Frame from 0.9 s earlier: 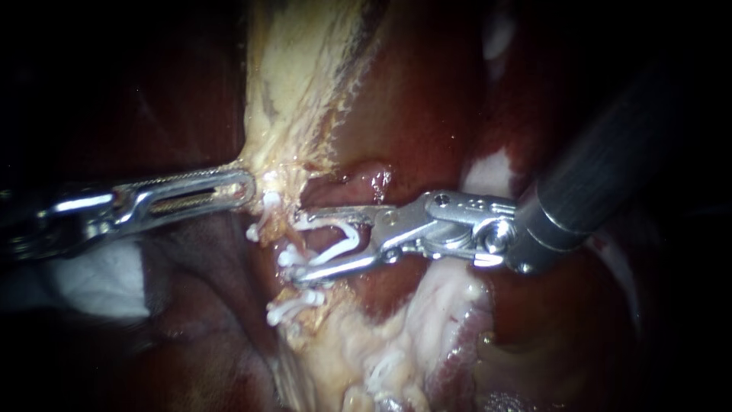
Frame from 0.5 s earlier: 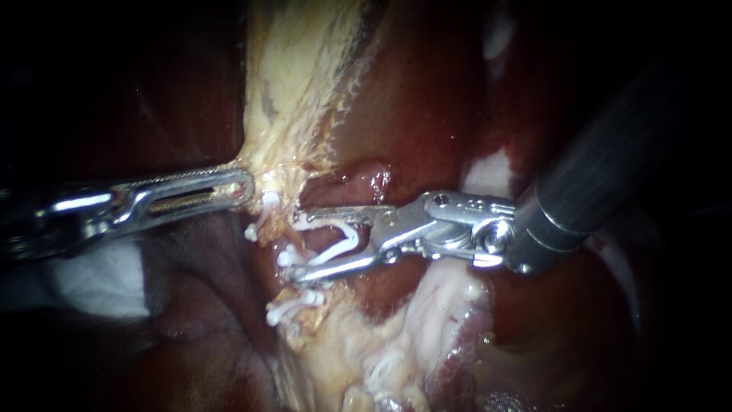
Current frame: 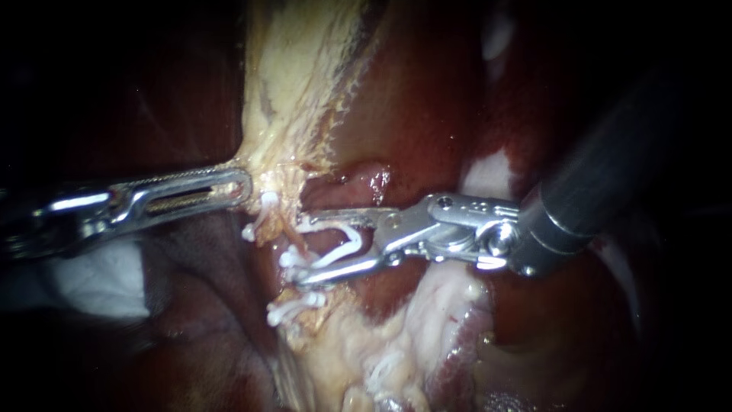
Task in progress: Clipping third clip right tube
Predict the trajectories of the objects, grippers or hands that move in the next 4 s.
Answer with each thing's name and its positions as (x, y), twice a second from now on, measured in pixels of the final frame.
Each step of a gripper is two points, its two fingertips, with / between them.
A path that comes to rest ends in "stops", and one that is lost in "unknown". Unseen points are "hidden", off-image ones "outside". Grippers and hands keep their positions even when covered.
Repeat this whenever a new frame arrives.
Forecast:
white surgical clip: (328, 243) (359, 238) (354, 237) (338, 241) (318, 249) (309, 263) (300, 277) (296, 244) (287, 236)
right gripper: (299, 217)/(294, 277) (327, 213)/(325, 275) (322, 211)/(320, 272) (307, 217)/(304, 276) (290, 225)/(285, 284) (280, 238)/(273, 299) (270, 251)/(262, 315) (260, 217)/(262, 278) (252, 214)/(250, 269)

